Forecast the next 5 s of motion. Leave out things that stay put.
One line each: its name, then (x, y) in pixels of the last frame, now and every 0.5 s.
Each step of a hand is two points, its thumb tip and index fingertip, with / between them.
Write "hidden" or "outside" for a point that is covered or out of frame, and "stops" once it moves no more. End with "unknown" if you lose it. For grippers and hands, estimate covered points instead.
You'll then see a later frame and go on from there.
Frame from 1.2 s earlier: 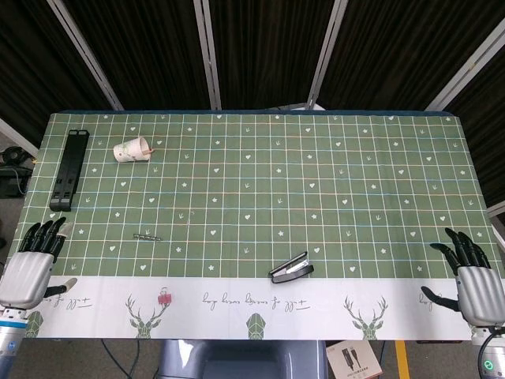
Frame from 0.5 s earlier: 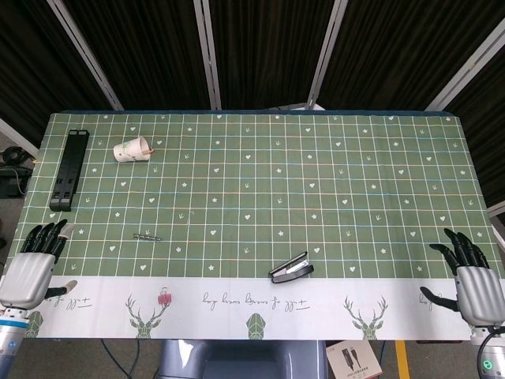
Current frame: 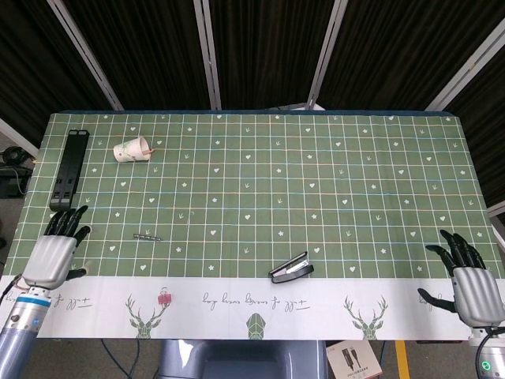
metal drill bit: (148, 238) (148, 238) (148, 238) (148, 238) (148, 238) (148, 238) (151, 232) (157, 224) (174, 217) (182, 215) (185, 215)
left robot hand: (89, 263)/(88, 236) (131, 236)/(132, 223) (148, 238)/(148, 231) (154, 240)/(154, 234) (157, 241)/(157, 236) (157, 242)/(157, 236) (159, 235)/(159, 230) (164, 226)/(164, 221) (180, 217)/(178, 212) (188, 216)/(185, 210) (190, 216)/(188, 211)

